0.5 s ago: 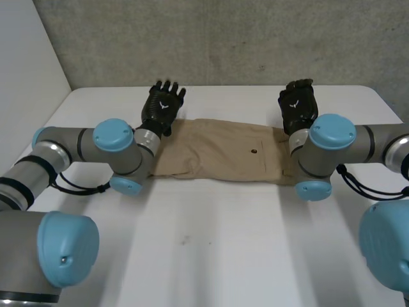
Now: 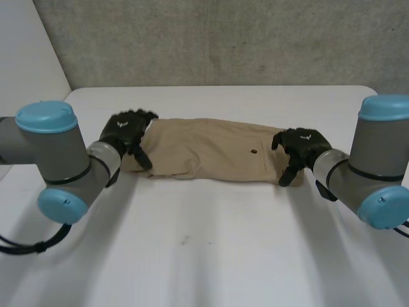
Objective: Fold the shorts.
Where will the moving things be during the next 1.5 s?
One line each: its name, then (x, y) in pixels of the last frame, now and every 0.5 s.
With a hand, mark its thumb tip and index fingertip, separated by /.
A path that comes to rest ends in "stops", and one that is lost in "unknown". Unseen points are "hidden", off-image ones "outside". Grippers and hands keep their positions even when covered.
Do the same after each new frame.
tan shorts: (213, 151) (234, 158) (228, 155) (215, 167)
left robot hand: (149, 167)/(157, 116) (140, 173)/(148, 121) (135, 173)/(142, 120) (175, 169)/(184, 117)
right robot hand: (282, 184)/(274, 148) (317, 153)/(310, 131) (229, 132)/(215, 118) (234, 162)/(220, 126)

